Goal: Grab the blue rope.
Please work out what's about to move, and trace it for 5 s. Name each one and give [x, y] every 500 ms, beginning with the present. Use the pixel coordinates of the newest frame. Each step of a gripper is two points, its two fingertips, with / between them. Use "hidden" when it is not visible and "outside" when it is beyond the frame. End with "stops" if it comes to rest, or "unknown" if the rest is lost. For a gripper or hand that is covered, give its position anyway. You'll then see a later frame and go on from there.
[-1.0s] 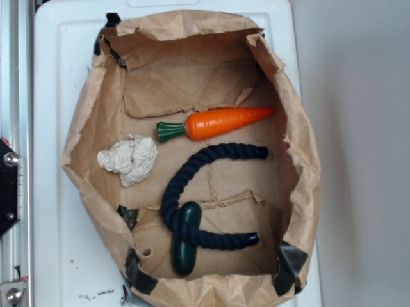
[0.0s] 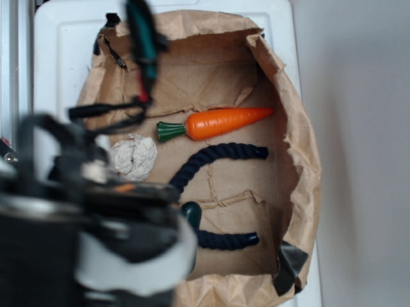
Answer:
dark blue rope: [208, 196] [208, 196] [208, 196] [208, 196] [208, 196] [208, 196] [208, 196] [208, 196] [208, 196] [209, 193] [217, 175]
black robot gripper: [90, 208]/[90, 285] [178, 148]/[177, 223] [209, 147]/[204, 217] [202, 176]/[199, 245] [195, 205]/[194, 272] [201, 205]/[199, 268] [200, 198]/[202, 258] [213, 208]/[213, 260] [218, 228]/[218, 249] [220, 220]/[221, 240] [229, 178]/[239, 200]

